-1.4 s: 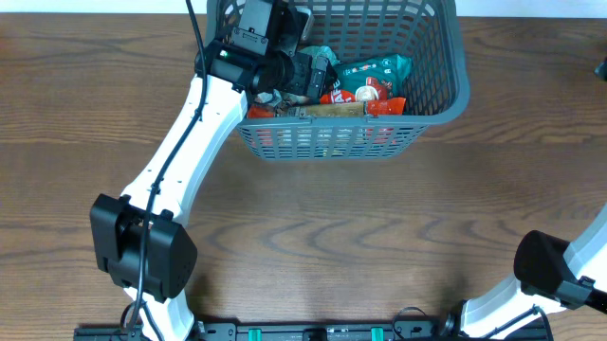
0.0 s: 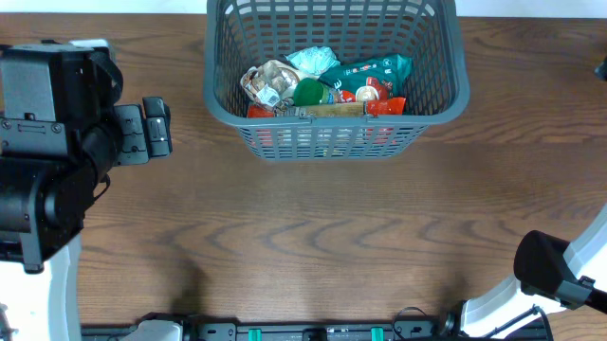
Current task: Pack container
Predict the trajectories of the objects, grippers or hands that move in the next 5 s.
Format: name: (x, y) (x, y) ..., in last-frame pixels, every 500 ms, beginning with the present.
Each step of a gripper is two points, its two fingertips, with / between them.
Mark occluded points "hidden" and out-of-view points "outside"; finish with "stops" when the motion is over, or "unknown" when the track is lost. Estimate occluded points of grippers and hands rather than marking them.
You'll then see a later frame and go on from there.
left gripper: (55, 106)/(163, 104) (49, 107)/(160, 104) (29, 124)/(146, 115) (60, 182)/(155, 164) (104, 199)/(183, 186) (132, 209)/(201, 199) (137, 209)/(204, 200) (141, 208)/(208, 203) stops

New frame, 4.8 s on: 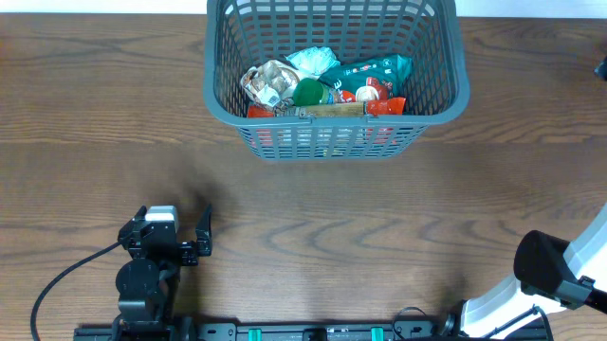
right gripper: outside outside outside (503, 82)/(588, 97) (466, 153)/(536, 176) (430, 187)/(493, 195) (419, 197)/(480, 201) stops

